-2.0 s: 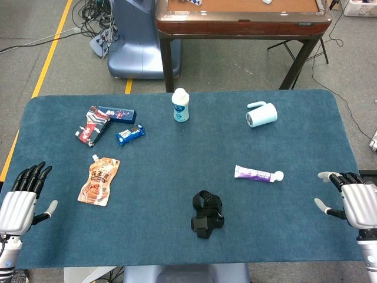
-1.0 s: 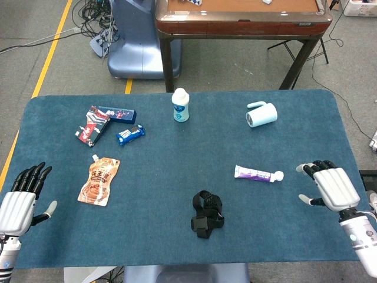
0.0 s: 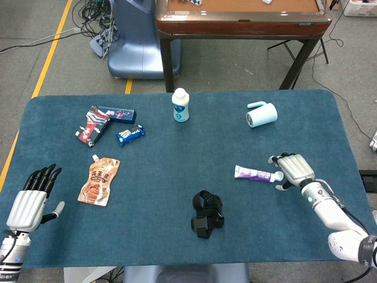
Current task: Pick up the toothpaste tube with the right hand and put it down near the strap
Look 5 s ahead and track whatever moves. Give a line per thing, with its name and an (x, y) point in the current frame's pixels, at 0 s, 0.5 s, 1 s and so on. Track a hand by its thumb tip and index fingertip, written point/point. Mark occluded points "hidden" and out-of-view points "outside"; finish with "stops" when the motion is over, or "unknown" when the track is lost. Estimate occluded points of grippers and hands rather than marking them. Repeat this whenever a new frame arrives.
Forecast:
purple and white toothpaste tube: (257, 175) (257, 175) (254, 180) (251, 183) (251, 183) (251, 183) (249, 183) (244, 181) (242, 177) stops
left hand: (63, 203)/(61, 169) (65, 204)/(63, 171) (64, 205)/(61, 171) (59, 206)/(56, 172) (58, 205)/(55, 171) (56, 206)/(52, 172) (54, 206)/(50, 172) (52, 207)/(47, 172) stops
right hand: (277, 187)/(269, 161) (275, 195)/(268, 169) (270, 208)/(262, 180) (259, 213)/(248, 186) (266, 193)/(256, 167) (262, 193)/(252, 170) (252, 194)/(239, 171) (240, 189)/(227, 165) (240, 183)/(230, 160) (241, 184)/(234, 166) (240, 183)/(234, 168)

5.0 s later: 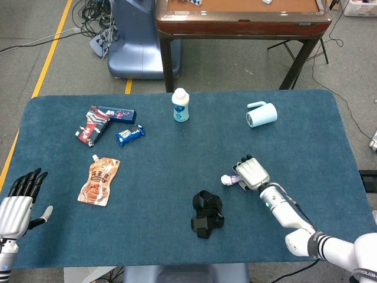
purple and white toothpaste tube: (243, 177) (240, 176) (232, 174) (213, 175) (201, 180) (198, 180) (197, 177) (200, 175) (199, 179) (179, 186) (159, 182)
left hand: (51, 207)/(47, 173) (59, 204)/(59, 169) (94, 199)/(107, 167) (129, 200)/(151, 179) (152, 200)/(175, 183) (156, 199)/(179, 182) (153, 199)/(175, 183) (147, 193)/(169, 175) (137, 179)/(141, 148) (128, 159)/(139, 136) (137, 156)/(145, 134)
right hand: (240, 183)/(234, 168) (239, 182)/(233, 167) (233, 179)/(225, 164) (215, 179)/(205, 165) (202, 184)/(192, 170) (200, 184)/(190, 171) (199, 181)/(190, 167) (201, 178)/(194, 163) (197, 183)/(193, 167) (178, 190)/(177, 174) (158, 186)/(159, 171)

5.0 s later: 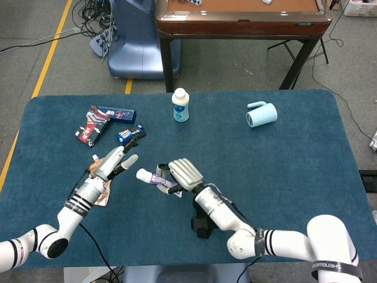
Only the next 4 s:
purple and white toothpaste tube: (159, 182) (151, 179) (148, 179) (147, 178) (154, 179) (171, 180) (178, 192) (178, 187) (178, 187)
left hand: (137, 156)/(145, 134) (143, 159)/(151, 133) (149, 161)/(156, 134) (149, 160)/(157, 133) (146, 159)/(154, 132) (139, 159)/(146, 130) (131, 160)/(138, 131) (112, 173)/(106, 133) (69, 187)/(64, 149)
right hand: (158, 186)/(159, 171) (148, 182)/(150, 167) (145, 181)/(147, 166) (144, 180)/(146, 165) (151, 180)/(152, 166) (168, 183)/(165, 168) (181, 187)/(168, 165) (213, 165)/(205, 140) (280, 173)/(284, 161)

